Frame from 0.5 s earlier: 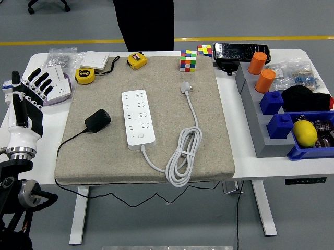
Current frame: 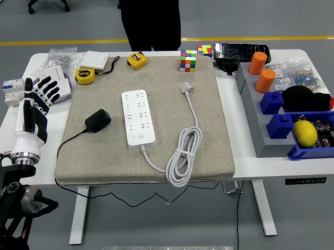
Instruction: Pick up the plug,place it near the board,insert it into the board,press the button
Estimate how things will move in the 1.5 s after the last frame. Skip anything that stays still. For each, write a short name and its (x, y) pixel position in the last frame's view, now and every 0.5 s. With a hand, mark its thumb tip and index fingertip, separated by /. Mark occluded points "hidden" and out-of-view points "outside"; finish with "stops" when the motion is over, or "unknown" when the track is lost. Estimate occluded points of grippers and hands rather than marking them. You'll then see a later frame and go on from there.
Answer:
black and white robot hand: (29, 79)/(50, 78) (35, 86)/(53, 86) (40, 88)/(57, 89) (42, 88)/(58, 90)

